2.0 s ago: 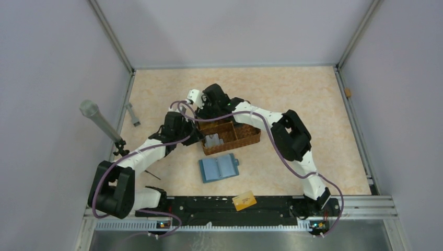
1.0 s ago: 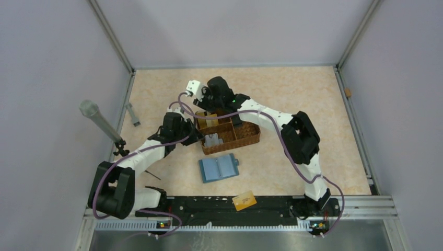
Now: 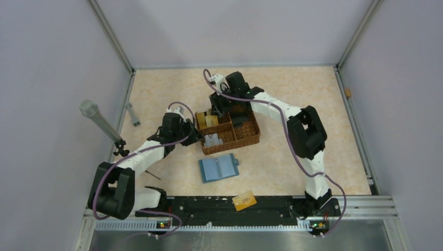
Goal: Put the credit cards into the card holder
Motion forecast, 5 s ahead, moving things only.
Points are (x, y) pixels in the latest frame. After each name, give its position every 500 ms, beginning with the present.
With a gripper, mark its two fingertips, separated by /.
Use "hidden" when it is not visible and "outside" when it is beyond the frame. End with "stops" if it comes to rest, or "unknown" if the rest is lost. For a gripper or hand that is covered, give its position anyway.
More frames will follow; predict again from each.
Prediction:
robot's right gripper: (211, 114)/(217, 109) (211, 119)/(216, 113) (210, 120)/(215, 115) (213, 121)/(214, 121) (213, 122)/(213, 122) (211, 118)/(216, 114) (211, 118)/(216, 113) (209, 119)/(214, 114) (210, 121)/(211, 120) (211, 119)/(212, 119) (214, 116)/(215, 116)

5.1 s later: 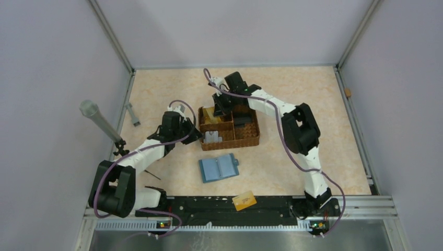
gold credit card: (212, 114) (211, 109) (221, 108) (230, 144) (226, 160) (225, 166) (226, 168) (226, 168) (224, 168) (226, 171) (228, 176)
robot's left gripper: (202, 136)/(203, 136) (199, 139)/(205, 136) (190, 134)/(203, 130) (194, 157)/(205, 151) (199, 169)/(207, 163) (203, 169)/(207, 166) (207, 167)/(207, 167) (210, 168)/(210, 168) stops
robot's right gripper: (214, 116)/(214, 116) (212, 109)/(212, 109) (220, 108)/(220, 108) (231, 141)/(231, 141) (225, 157)/(225, 157) (225, 167)/(226, 167) (226, 168)/(226, 168) (227, 168)/(227, 168) (225, 169)/(225, 169) (226, 170)/(226, 170) (228, 176)/(228, 176)

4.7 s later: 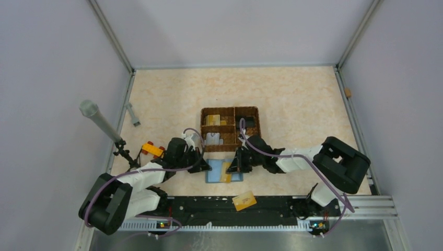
brown wicker basket: (230, 129) (230, 130) (230, 130) (229, 121) (229, 117) stops
gold credit card: (226, 172) (228, 177) (231, 167) (232, 150) (233, 156) (232, 167) (229, 173) (226, 174) (223, 175) stops
robot's right gripper: (227, 172)/(227, 172) (229, 177)/(229, 177) (232, 166)/(232, 166) (234, 148)/(234, 148) (236, 153)/(236, 153) (231, 169)/(231, 169) (229, 172)/(229, 172) (227, 174)/(227, 174) (223, 174)/(223, 174) (221, 174)/(221, 174) (224, 167)/(231, 168)

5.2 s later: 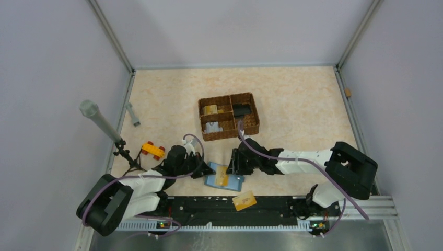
blue card holder: (224, 177) (224, 177) (220, 173) (217, 169) stops
gold credit card: (221, 176) (218, 176) (213, 173) (208, 170) hidden hidden (207, 169) stops
robot's left gripper: (215, 172)/(215, 172) (214, 173)/(215, 172) (213, 172)/(214, 172) (201, 163)/(211, 157) (193, 172)/(205, 166) (222, 191)/(233, 188) (235, 200)/(244, 197) (235, 203)/(245, 200) (236, 209)/(244, 206) stops
robot's right gripper: (226, 172)/(233, 173) (221, 177)/(224, 177) (214, 175)/(217, 175) (224, 170)/(232, 169) (251, 190)/(260, 188) (253, 194)/(260, 194) (250, 195)/(256, 195) (248, 195)/(254, 195) (245, 195)/(251, 195) (250, 202)/(254, 202) (253, 203)/(254, 203)

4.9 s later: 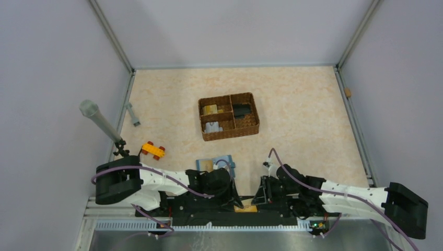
robot's left gripper: (235, 209)/(243, 206) (235, 208)/(242, 206) (235, 209)/(241, 206) (232, 205)/(245, 199) (223, 192)/(237, 191) (232, 195)/(245, 193) (235, 196)/(245, 194) (226, 209)/(236, 209) (218, 202)/(231, 202) (210, 174)/(226, 174) (207, 171)/(223, 172)
robot's right gripper: (251, 203)/(254, 203) (254, 203)/(254, 203) (252, 203)/(253, 203) (250, 199)/(250, 199) (251, 198)/(252, 198) (254, 201)/(257, 201) (251, 202)/(254, 202) (248, 200)/(251, 200) (248, 197)/(255, 193) (247, 205)/(255, 195) (238, 204)/(250, 195)

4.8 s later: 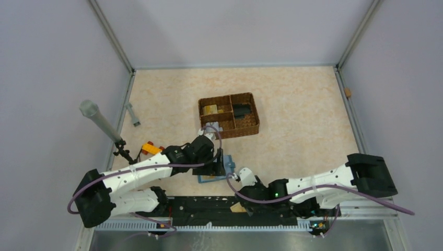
robot's left gripper: (208, 173)/(225, 173) (205, 170)/(222, 170) (204, 169)/(220, 169) (205, 174)/(220, 173) (206, 175)/(221, 174) (207, 175)/(222, 174) (220, 190)/(232, 189) (229, 200)/(239, 199) (235, 204)/(243, 203) stops
robot's right gripper: (245, 205)/(255, 196) (234, 202)/(248, 193) (243, 195)/(256, 186) (243, 205)/(256, 195) (241, 201)/(254, 193) (242, 180)/(255, 176) (248, 186)/(258, 182) (254, 201)/(261, 199) (249, 200)/(255, 199) (250, 200)/(254, 199) (253, 201)/(253, 201)

